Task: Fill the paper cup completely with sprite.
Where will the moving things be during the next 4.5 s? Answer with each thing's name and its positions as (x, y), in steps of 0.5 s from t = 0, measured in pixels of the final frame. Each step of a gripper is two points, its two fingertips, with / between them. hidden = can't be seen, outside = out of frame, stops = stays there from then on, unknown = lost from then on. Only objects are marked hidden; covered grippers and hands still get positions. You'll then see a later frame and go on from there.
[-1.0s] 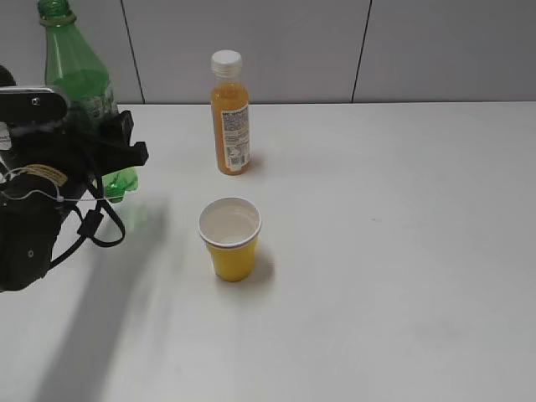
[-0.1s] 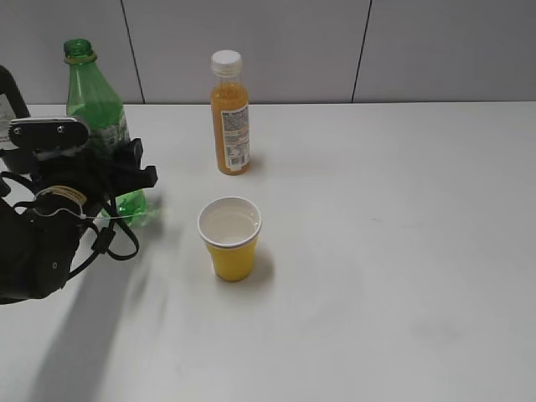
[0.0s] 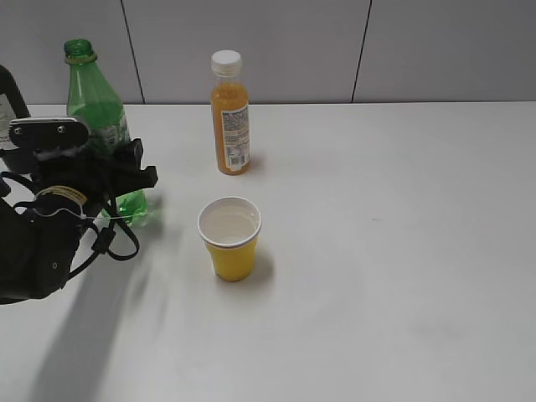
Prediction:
robot's left gripper: (108, 147)/(140, 148) (96, 146)/(145, 148) (75, 148)/(127, 151) (38, 161)/(93, 164) outside/(54, 117) outside/(43, 138) outside outside outside outside

